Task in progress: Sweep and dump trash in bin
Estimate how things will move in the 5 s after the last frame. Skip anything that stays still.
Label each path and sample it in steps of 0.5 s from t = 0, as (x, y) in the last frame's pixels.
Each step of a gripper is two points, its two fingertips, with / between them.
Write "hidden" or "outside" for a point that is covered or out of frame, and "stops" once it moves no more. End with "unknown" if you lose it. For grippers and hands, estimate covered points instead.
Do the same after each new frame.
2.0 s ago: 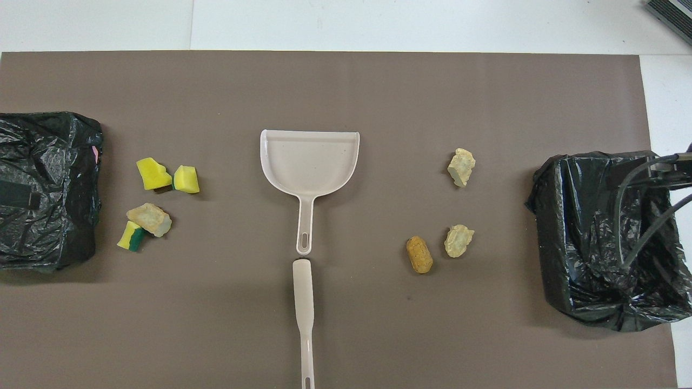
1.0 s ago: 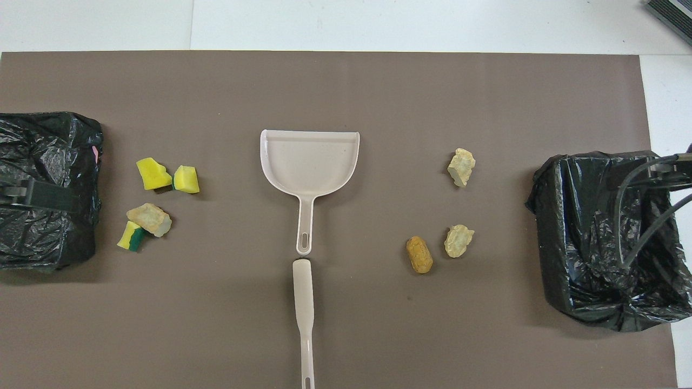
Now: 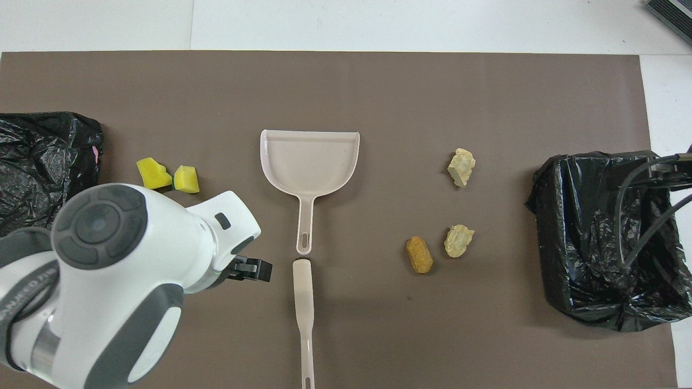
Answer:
beige hand brush: (305, 318) (305, 318) (305, 318) (305, 318) (303, 318) (286, 318) (202, 295) (111, 256) (101, 252) (119, 257) (125, 255)
yellow and green sponge wedge: hidden (131, 237) (131, 237) (131, 237) (131, 237) (131, 237) (131, 237) (131, 237) (131, 237) (136, 236) (149, 232)
large tan chunk: hidden (149, 219) (149, 219) (149, 219) (149, 219) (149, 219) (149, 219) (149, 219) (149, 219) (154, 217) (170, 212)
robot's left gripper: (256, 270)/(204, 264) (301, 316)/(256, 307) (323, 344)/(280, 341) (324, 351)/(283, 348) (314, 351)/(298, 349) (294, 344)/(282, 344) (208, 324)/(193, 325) (105, 287)/(90, 288) (103, 280)/(88, 282) (118, 285)/(105, 286) (128, 284)/(114, 286)
robot's right gripper: (671, 183)/(612, 182) (671, 183)/(612, 183) (670, 183)/(612, 183) (670, 183)/(612, 183) (671, 183)/(612, 183) (670, 183)/(611, 183) (583, 177)/(529, 179) (434, 185)/(386, 178) (352, 209)/(308, 202) (333, 208)/(292, 204) (327, 216)/(290, 213)

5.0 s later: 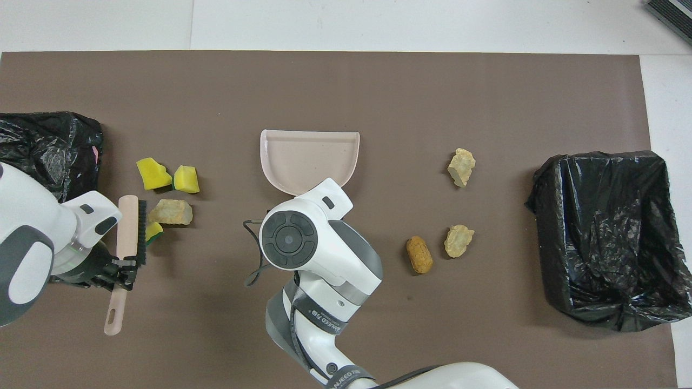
beige dustpan: (309, 171) (311, 171) (319, 175) (326, 179) (334, 183) (334, 195) (325, 200) (320, 202) (307, 205) (309, 209) (312, 213)
beige hand brush: (125, 255) (99, 222) (128, 231) (160, 242) (192, 253) (179, 232) (115, 200) (147, 203) (212, 223) (203, 258) (187, 294)
yellow sponge piece: (154, 173) (154, 173) (155, 176) (156, 179) (157, 181) (157, 182) (157, 182) (166, 183) (229, 201) (247, 206) (261, 210)
yellow sponge piece: (186, 179) (186, 179) (186, 179) (186, 179) (186, 179) (186, 179) (186, 179) (192, 181) (248, 193) (269, 199) (287, 203)
yellow and green sponge wedge: (149, 232) (146, 245) (168, 252) (191, 259) (214, 267) (222, 259) stops
large tan chunk: (171, 212) (171, 215) (187, 213) (205, 212) (222, 210) (224, 207) (225, 208) (229, 210) (251, 220) (266, 226) (281, 233)
robot's left gripper: (127, 284)/(113, 286) (103, 253)/(88, 255) (98, 242)/(84, 244) (130, 263)/(117, 265) (193, 280)/(182, 281) (182, 260)/(169, 262) (115, 229)/(102, 231) (148, 230)/(136, 231) (213, 248)/(202, 248) (249, 255)/(237, 257) (187, 294)/(174, 298)
robot's right gripper: (326, 217)/(290, 214) (316, 221)/(301, 220) (344, 214)/(330, 217) (386, 195)/(374, 204) (390, 194)/(385, 207) (390, 192)/(388, 206) (380, 191)/(380, 205) (376, 192)/(376, 206) (363, 193)/(363, 207) stops

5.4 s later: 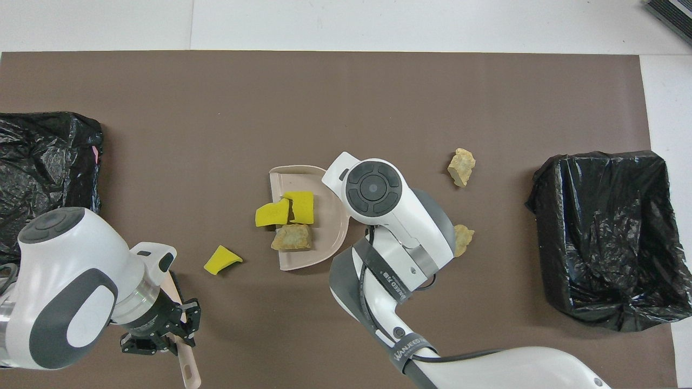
beige dustpan: (315, 216) (324, 239) (312, 242) (307, 232) (309, 220) (319, 222) (332, 231) (317, 236) (314, 225) (314, 219) (303, 213)
beige hand brush: (175, 322) (205, 308) (239, 287) (251, 273) (232, 255) (206, 250) (205, 261) (253, 285) (255, 285) (254, 289) (255, 306)
yellow sponge piece: (272, 213) (281, 233) (284, 234) (295, 227) (301, 217) (310, 219) (321, 231) hidden hidden hidden (295, 212)
yellow sponge piece: (301, 206) (309, 228) (308, 224) (310, 214) (315, 201) (325, 204) hidden hidden hidden hidden (310, 196)
yellow and green sponge wedge: (222, 259) (225, 258) (257, 248) (274, 245) (263, 233) (264, 227) (271, 228) (280, 234) (281, 231) (283, 230) (269, 230)
large tan chunk: (292, 238) (298, 260) (287, 261) (300, 256) (309, 243) (320, 245) (331, 258) (314, 266) (310, 253) (310, 246) (303, 237)
robot's left gripper: (190, 342)/(177, 349) (218, 324)/(207, 330) (253, 310)/(242, 313) (262, 301)/(250, 302) (234, 281)/(221, 282) (217, 276)/(204, 277) (206, 286)/(194, 288) (253, 311)/(242, 311) (257, 313)/(245, 311) (254, 317)/(242, 315) (252, 335)/(240, 333)
robot's right gripper: (373, 197)/(374, 210) (380, 222)/(382, 236) (370, 229)/(370, 242) (362, 222)/(363, 236) (368, 211)/(368, 225) (376, 205)/(375, 218) (392, 220)/(393, 234) (376, 227)/(376, 241) (370, 218)/(370, 231) (373, 213)/(372, 227) (363, 206)/(363, 220)

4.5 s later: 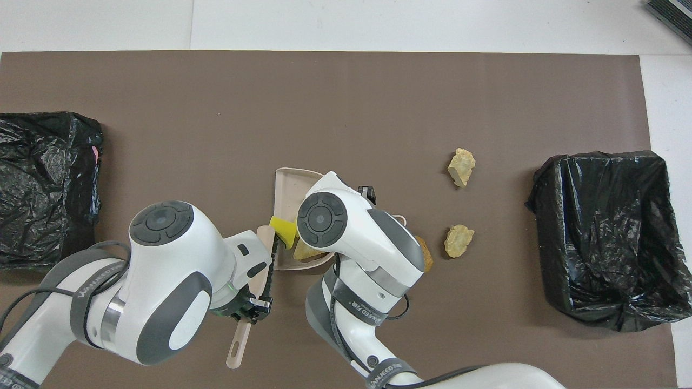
beige dustpan: (315, 219) (303, 213) (312, 204) (354, 187) (443, 164) (540, 165) (639, 197) (643, 212) (661, 223) (685, 227) (680, 226)
beige hand brush: (254, 289) (255, 306) (247, 309) (252, 302) (288, 298) (328, 310) (337, 314) stops
yellow sponge piece: hidden (295, 212) (306, 204) (346, 188) (431, 165) (529, 166) (629, 196) (625, 207) (607, 221) (591, 228) (590, 227)
yellow sponge piece: hidden (310, 196) (321, 187) (363, 170) (451, 145) (546, 145) (644, 174) (647, 188) (639, 193) (623, 192) (616, 196)
yellow and green sponge wedge: (283, 230) (269, 230) (279, 223) (319, 209) (405, 189) (504, 191) (605, 223) (592, 232) (580, 246) (575, 254) (575, 253)
large tan chunk: (310, 246) (303, 237) (314, 229) (356, 214) (443, 193) (540, 193) (643, 225) (635, 235) (615, 249) (598, 257) (598, 255)
robot's left gripper: (254, 317)/(242, 315) (253, 335)/(240, 333) (239, 343)/(226, 340) (240, 339)/(227, 337) (292, 326)/(279, 326) (337, 338)/(324, 339) (349, 344)/(337, 345) (346, 343)/(332, 344) (355, 332)/(317, 337) (307, 269)/(266, 283) (215, 225)/(174, 238)
robot's right gripper: (373, 213)/(372, 227) (363, 206)/(363, 220) (365, 205)/(365, 218) (416, 178)/(416, 193) (512, 153)/(513, 168) (617, 150)/(619, 166) outside outside outside outside outside

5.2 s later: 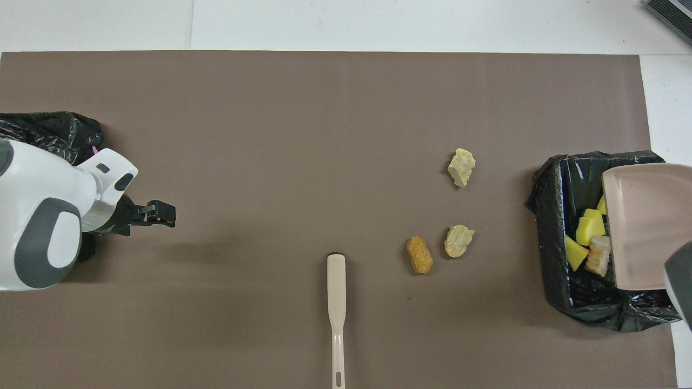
beige dustpan: (670, 225) (583, 197) (510, 160) (443, 137) (387, 138) (346, 145) stops
robot's left gripper: (170, 221)/(128, 229) (103, 192)/(52, 196) (40, 192)/outside (25, 200)/outside (42, 199)/outside (47, 189)/outside (105, 138)/(43, 140) (219, 115)/(166, 116) (292, 105)/(246, 109) (348, 154)/(306, 152) (364, 201)/(324, 197)
robot's right gripper: outside (678, 199)/(675, 216) (580, 196)/(570, 209) (489, 190)/(475, 198) (398, 203)/(384, 204) (349, 201)/(336, 200) (360, 194)/(320, 192) (365, 241)/(320, 241) (362, 314)/(319, 312) (364, 345)/(327, 341) (351, 347)/(329, 344)

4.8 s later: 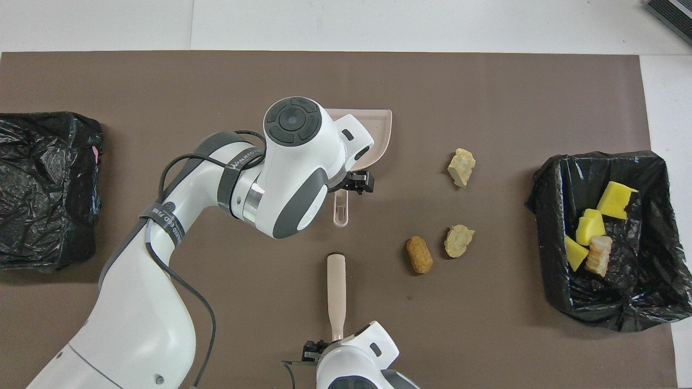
beige dustpan: (343, 146) (343, 146) (343, 146) (333, 143) (274, 145) (241, 190) (266, 215) (284, 230) (295, 232) (305, 230) (306, 230)
beige hand brush: (337, 313) (342, 313) (371, 301) (447, 258) (503, 208) (498, 169) (461, 186) (404, 222) (421, 234) (479, 237) (476, 265)
angular pale yellow chunk: (462, 166) (462, 166) (462, 166) (462, 166) (462, 166) (462, 166) (434, 184) (374, 223) (354, 237) stops
robot's left gripper: (359, 187)/(319, 184) (366, 205)/(326, 200) (351, 209)/(334, 207) (320, 198)/(306, 194) (218, 179)/(208, 166) (147, 202)/(147, 186) (186, 224)/(185, 209) (206, 248)/(205, 233) (214, 253)/(212, 237) (232, 255)/(228, 241) (232, 255)/(229, 241)
robot's right gripper: (356, 348)/(324, 344) (347, 346)/(334, 345) (369, 335)/(357, 332) (453, 289)/(441, 286) (518, 235)/(505, 236) (514, 187)/(503, 192) (486, 196)/(478, 203) (414, 234)/(406, 242) (424, 263)/(414, 268) (496, 262)/(484, 262) (497, 304)/(486, 303)

